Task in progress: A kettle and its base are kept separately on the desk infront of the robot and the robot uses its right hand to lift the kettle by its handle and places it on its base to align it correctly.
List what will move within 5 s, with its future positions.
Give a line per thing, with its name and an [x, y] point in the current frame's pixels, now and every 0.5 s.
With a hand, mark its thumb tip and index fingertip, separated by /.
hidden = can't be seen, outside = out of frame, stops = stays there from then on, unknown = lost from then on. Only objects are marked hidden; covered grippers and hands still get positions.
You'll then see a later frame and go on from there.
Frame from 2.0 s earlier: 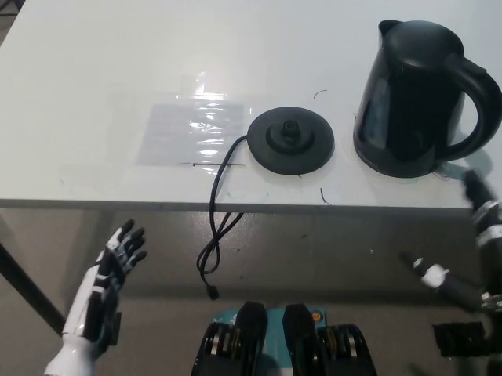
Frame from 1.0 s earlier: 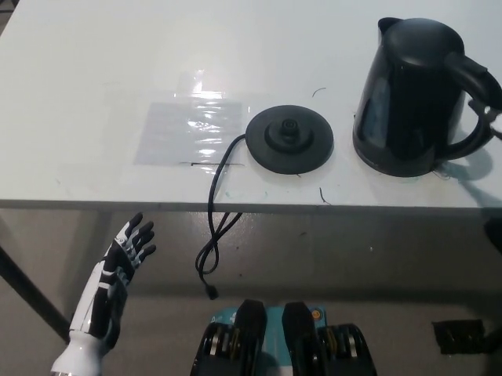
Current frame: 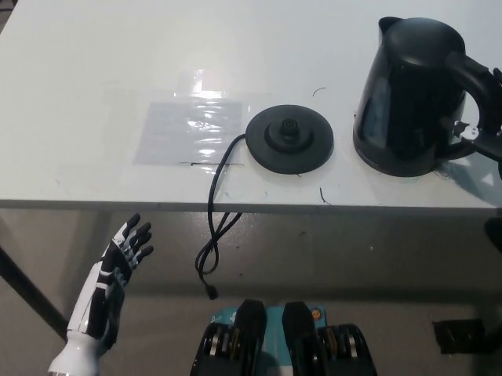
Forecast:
black electric kettle: [417, 99] [421, 99] [433, 100] [440, 98] [424, 42] [398, 25] [341, 38] [312, 48] [308, 52] [297, 62] [291, 72]
left robot hand: [112, 242]/[138, 215] [110, 242]/[135, 216] [109, 243]/[135, 216] [110, 250]/[136, 223] [110, 252]/[137, 225] [111, 254]/[138, 227] [112, 253]/[139, 227] [112, 251]/[139, 224] [112, 248]/[139, 221] [112, 245]/[139, 219] [111, 244]/[139, 217]
right robot hand: [442, 121]/[496, 70] [453, 122]/[500, 68] [485, 112]/[500, 67] [497, 112]/[500, 67] [487, 56]/[500, 12] [463, 25]/[500, 0] [400, 34]/[449, 0] [368, 40]/[414, 0] [362, 43]/[403, 0] [350, 53]/[387, 4] [341, 66]/[375, 13]

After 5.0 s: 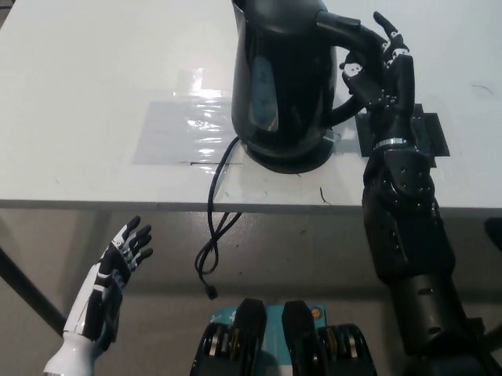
black electric kettle: [291, 72] [297, 77] [302, 78] [301, 81] [301, 83] [299, 85] [299, 91] [295, 89] [295, 89] stops
left robot hand: [111, 244]/[139, 217] [110, 243]/[137, 217] [108, 242]/[136, 215] [107, 241]/[134, 215] [106, 241]/[133, 214] [104, 238]/[131, 211] [102, 236]/[130, 209] [101, 234]/[128, 206] [100, 233]/[128, 205] [98, 233]/[127, 204] [94, 235]/[125, 204]
right robot hand: [341, 66]/[375, 13] [347, 69]/[380, 19] [352, 67]/[386, 19] [352, 75]/[383, 27] [350, 79]/[382, 30] [351, 76]/[375, 33] [350, 82]/[390, 37] [334, 121]/[371, 54] [328, 120]/[367, 49] [349, 100]/[401, 31] [412, 72]/[469, 10]

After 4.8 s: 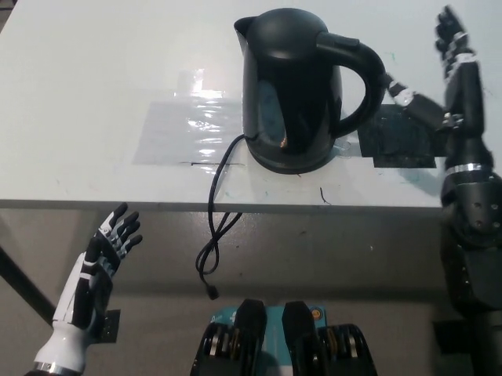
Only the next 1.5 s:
right robot hand: [383, 76]/[447, 7] [457, 67]/[500, 16] outside [418, 283]/[484, 196]

